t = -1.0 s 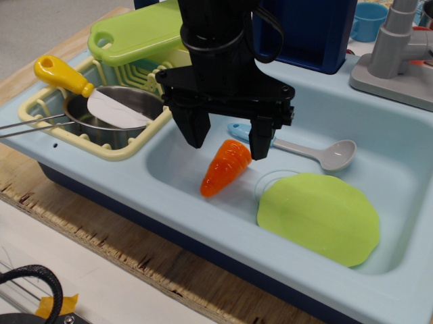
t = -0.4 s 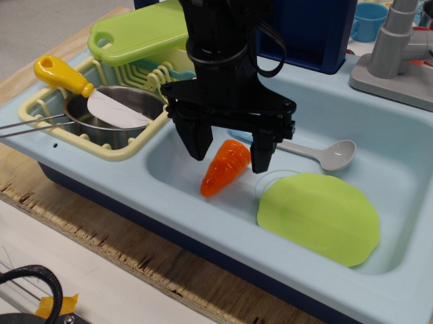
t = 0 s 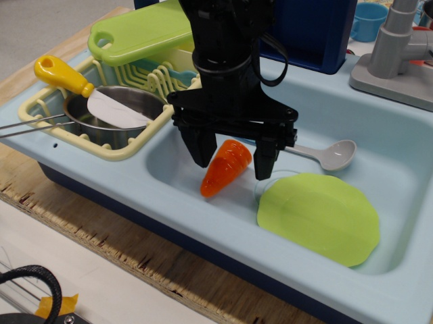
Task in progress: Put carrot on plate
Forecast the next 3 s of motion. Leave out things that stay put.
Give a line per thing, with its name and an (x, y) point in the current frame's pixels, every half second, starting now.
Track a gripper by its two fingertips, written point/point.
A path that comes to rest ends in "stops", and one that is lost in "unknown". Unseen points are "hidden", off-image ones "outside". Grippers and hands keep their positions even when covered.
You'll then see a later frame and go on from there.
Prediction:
orange toy carrot: (226, 167) (236, 171) (236, 172) (232, 163) (229, 122) (277, 125) (316, 137)
black robot gripper: (204, 166)/(262, 179) (209, 181)/(265, 193) (212, 191)/(258, 201) (211, 185)/(246, 193) (204, 146)/(242, 157) (249, 150)/(289, 162) (286, 162)/(327, 176)

